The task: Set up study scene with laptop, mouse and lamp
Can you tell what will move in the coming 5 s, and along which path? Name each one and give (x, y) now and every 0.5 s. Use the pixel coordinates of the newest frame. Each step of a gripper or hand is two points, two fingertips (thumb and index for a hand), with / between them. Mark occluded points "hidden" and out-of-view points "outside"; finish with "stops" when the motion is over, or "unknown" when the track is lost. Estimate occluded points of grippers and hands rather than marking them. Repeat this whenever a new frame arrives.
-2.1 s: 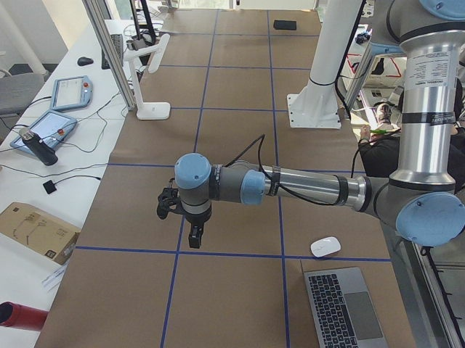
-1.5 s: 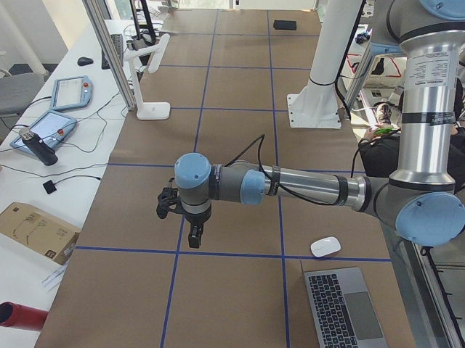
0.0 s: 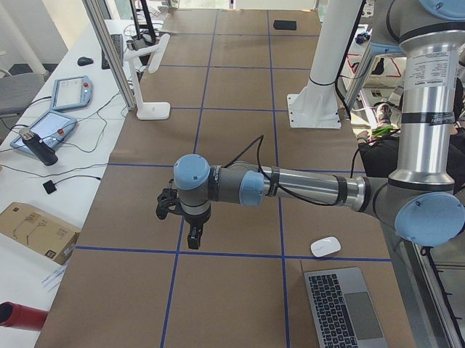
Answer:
grey laptop: (340, 312) (340, 312) (340, 312) (340, 312) (340, 312) (340, 312) (340, 312) (340, 312) (340, 312) (332, 313) (320, 315)
hand on the left: (371, 134)/(368, 130) (372, 133)/(369, 129) (373, 133)/(370, 128) (376, 132)/(376, 127) (379, 132)/(380, 127) (380, 131)/(382, 127) (381, 131)/(384, 126) (379, 132)/(381, 127) (377, 134)/(378, 130) (375, 135)/(374, 131) (372, 136)/(371, 132)
robot's left gripper: (197, 245)/(203, 219) (198, 246)/(204, 220) (206, 262)/(206, 234) (245, 298)/(230, 268) (296, 300)/(267, 283) (316, 308)/(283, 300) (325, 317)/(292, 313) (334, 320)/(302, 317) (336, 316)/(308, 314) (318, 315)/(315, 315) (299, 307)/(297, 307)

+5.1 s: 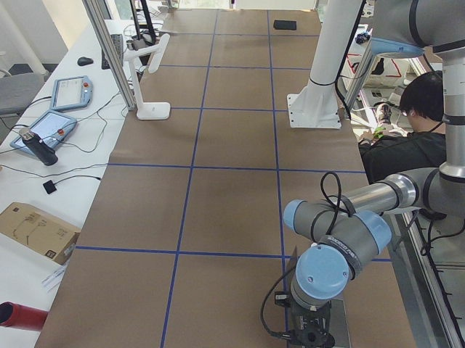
grey laptop: (318, 315) (274, 297) (237, 246) (224, 201) (227, 162) (231, 123) (226, 120) (219, 121) (213, 122) (206, 123) (202, 124)
robot's left gripper: (293, 304)/(291, 303) (246, 259)/(244, 259) (202, 172)/(200, 172) (194, 116)/(192, 116) (206, 95)/(205, 95) (214, 87)/(213, 87) (208, 87)/(207, 87) (202, 90)/(201, 90) (193, 94)/(192, 94) (186, 98)/(185, 98) (180, 102)/(179, 102)

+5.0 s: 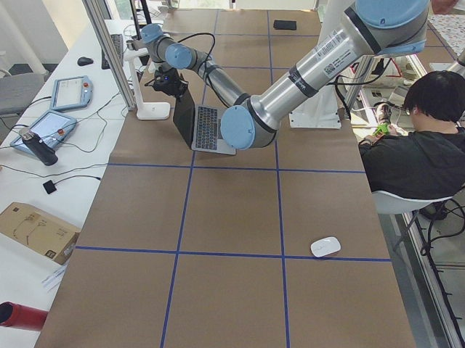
robot's left gripper: (181, 101)/(180, 101) (178, 104)/(177, 104) (179, 104)/(178, 104) (185, 101)/(170, 101) (187, 103)/(168, 99) (200, 117)/(185, 106) (215, 139)/(207, 125) (224, 159)/(222, 142) stops
robot's right gripper: (235, 2)/outside (235, 2)/outside (235, 2)/outside (235, 2)/outside (235, 2)/outside (241, 3)/outside (255, 7)/(253, 3) (267, 11)/(262, 9) (272, 15)/(266, 14) (274, 17)/(268, 17) (276, 18)/(271, 19)

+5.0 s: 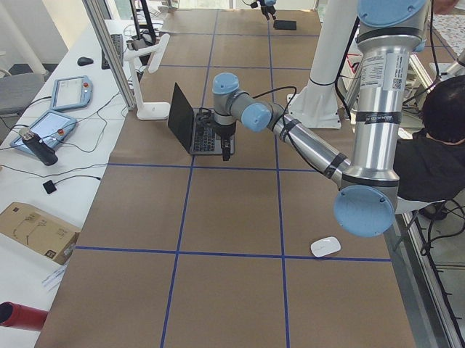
black mouse pad: (285, 25) (285, 25) (285, 25) (285, 25) (286, 25) (286, 25) (288, 25) (287, 25) (276, 23) (259, 19) (251, 25)
robot's right gripper: (276, 18)/(271, 19) (277, 19)/(272, 20) (277, 20)/(271, 21) (278, 21)/(273, 21) (281, 21)/(276, 22) (283, 21)/(278, 22) (283, 22)/(279, 23) (281, 23)/(281, 23) (277, 16)/(277, 16) (262, 9)/(262, 9) (251, 14)/(251, 14)

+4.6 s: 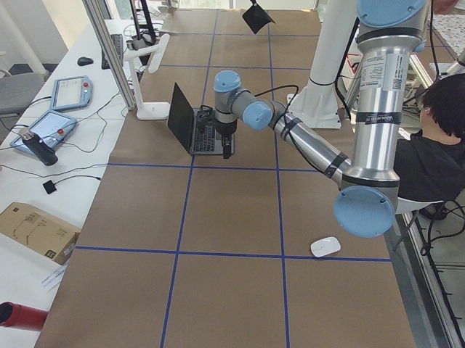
black mouse pad: (257, 18) (250, 26) (243, 34) (239, 47) (236, 60) (231, 71) (225, 83) (224, 89) (225, 92) (226, 95) (226, 96)
robot's left gripper: (226, 158)/(225, 141) (226, 159)/(225, 142) (225, 164)/(224, 147) (215, 179)/(216, 160) (213, 184)/(215, 165) (213, 188)/(215, 169) (213, 189)/(214, 171) stops
robot's right gripper: (260, 9)/(260, 9) (250, 15)/(250, 15) (244, 26)/(244, 26) (242, 41)/(242, 41) (233, 60)/(233, 60) (224, 75)/(224, 75) (217, 83)/(217, 83) (213, 86)/(213, 86) (213, 88)/(213, 88) (216, 93)/(216, 93) (216, 93)/(216, 93)

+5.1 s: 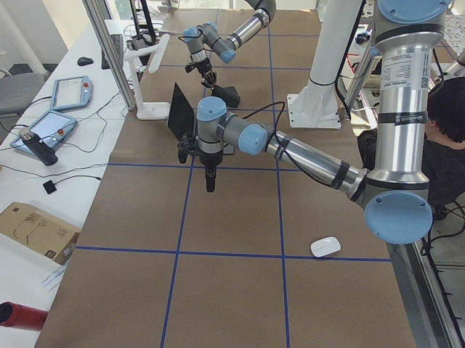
robot's left gripper: (210, 191)/(211, 172) (210, 191)/(211, 172) (210, 192)/(210, 173) (209, 194)/(210, 175) (210, 200)/(212, 180) (235, 221)/(233, 200) (276, 244)/(268, 221) (296, 248)/(289, 225) (311, 250)/(305, 227) (316, 254)/(311, 232) (316, 258)/(311, 236)
robot's right gripper: (216, 93)/(216, 93) (213, 97)/(213, 97) (212, 97)/(212, 97) (201, 93)/(205, 89) (188, 77)/(192, 72) (192, 55)/(197, 51) (210, 38)/(213, 31) (223, 32)/(224, 25) stops

